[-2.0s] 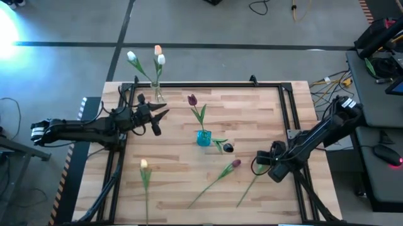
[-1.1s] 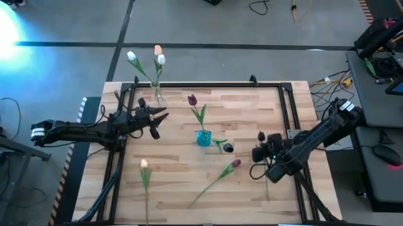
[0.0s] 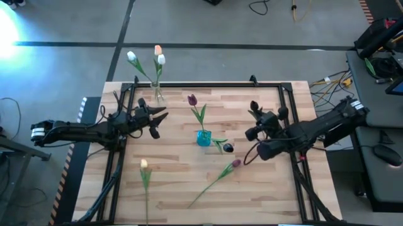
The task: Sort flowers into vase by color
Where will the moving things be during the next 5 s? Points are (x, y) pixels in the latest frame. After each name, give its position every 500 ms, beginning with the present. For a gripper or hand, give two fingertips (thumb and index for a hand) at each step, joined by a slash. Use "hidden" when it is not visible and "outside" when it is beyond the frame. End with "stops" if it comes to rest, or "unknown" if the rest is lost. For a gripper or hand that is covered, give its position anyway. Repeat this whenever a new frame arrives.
black tulip: (258, 125) (239, 121) (224, 111) (219, 113) (214, 116) (210, 119) (209, 119) (210, 117) stops
robot's left gripper: (166, 108)/(168, 113) (167, 110)/(169, 114) (169, 112)/(171, 117) (170, 113)/(171, 117) (170, 113)/(171, 118) (170, 113)/(171, 118) (170, 113)/(171, 118) (170, 113)/(171, 118) (170, 113)/(171, 117) (170, 113)/(171, 117) (173, 127)/(173, 128)
robot's right gripper: (254, 110)/(254, 110) (235, 112)/(235, 111) (222, 101)/(222, 101) (222, 101)/(222, 101) (215, 107)/(215, 107) (211, 109)/(211, 109) (208, 111)/(208, 110) (209, 113)/(213, 107) (214, 114)/(219, 108) (221, 118)/(225, 110) (231, 125)/(231, 125)

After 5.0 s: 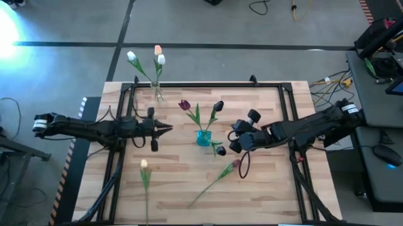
pale yellow tulip: (145, 185) (145, 185) (145, 185) (145, 185) (144, 182) (148, 149) (147, 112) (143, 93) (144, 76) (152, 70) (156, 73)
robot's left gripper: (173, 127)/(173, 128) (160, 155)/(160, 155) (147, 173)/(148, 174) (142, 171)/(146, 175) (146, 171)/(148, 173) (158, 143)/(158, 144) (140, 98)/(140, 98) (146, 88)/(146, 88) (144, 65)/(144, 65) (153, 60)/(153, 60) (156, 65)/(156, 65)
robot's right gripper: (231, 125)/(231, 125) (234, 131)/(235, 131) (236, 135)/(236, 135) stops

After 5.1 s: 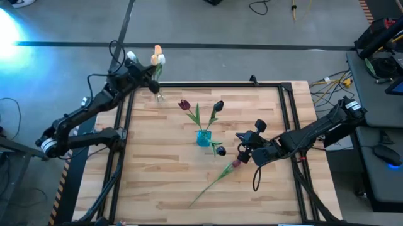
pale yellow tulip: (156, 73) (154, 76) (153, 77) (157, 80) (157, 84) stops
robot's left gripper: (156, 66)/(156, 66) (153, 67)/(155, 69) (145, 69)/(149, 72) (153, 74)/(156, 77) (149, 77)/(153, 83) (158, 95)/(161, 103) (170, 141)/(171, 145) (190, 170)/(190, 170) (207, 187)/(207, 187) (212, 182)/(213, 185) (215, 179)/(216, 184)

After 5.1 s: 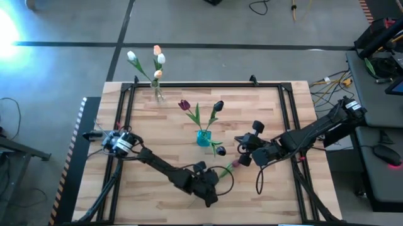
purple tulip: (219, 179) (220, 186) (203, 174) (189, 160) (190, 144) (203, 132) (208, 127) (209, 126) (206, 126) (202, 125) (198, 124)
black tulip: (215, 146) (215, 146) (215, 145) (216, 144) (215, 146) (215, 146) (215, 146) (214, 146) (209, 146) (203, 146) (197, 146)
robot's left gripper: (215, 179)/(217, 183) (214, 188)/(214, 188) (199, 182)/(199, 182) (184, 161)/(184, 161) (192, 145)/(192, 145) (208, 130)/(208, 130) (211, 125)/(211, 125) (210, 127)/(210, 127) (207, 125)/(207, 125) (203, 127)/(203, 127) (197, 124)/(198, 126)

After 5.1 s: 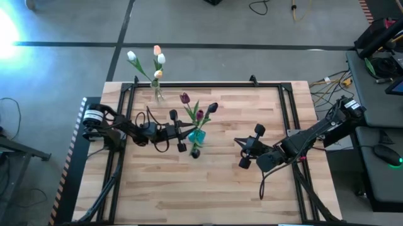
purple tulip: (198, 124) (205, 124) stops
robot's left gripper: (197, 124)/(197, 127) (196, 124)/(197, 129) (189, 124)/(190, 129) (180, 127)/(181, 129) (172, 131)/(172, 131) (164, 128)/(164, 128) (156, 128)/(156, 128) (158, 126)/(158, 126) stops
robot's right gripper: (235, 139)/(235, 139) (234, 143)/(234, 143) (233, 146)/(233, 146) (232, 149)/(232, 149) (235, 141)/(235, 140) (249, 132)/(249, 132) (255, 132)/(255, 132) (255, 129)/(255, 129) (257, 116)/(257, 116) (259, 110)/(259, 110) (257, 112)/(257, 112)

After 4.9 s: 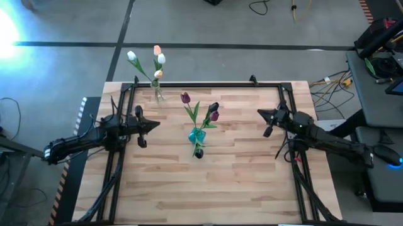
human hand: outside outside outside outside (382, 164)/(382, 153) (385, 161)/(380, 152) (390, 167)/(387, 157) (394, 172)/(395, 161) (399, 178)/(402, 166) (399, 177)/(400, 167) (400, 181)/(400, 168)

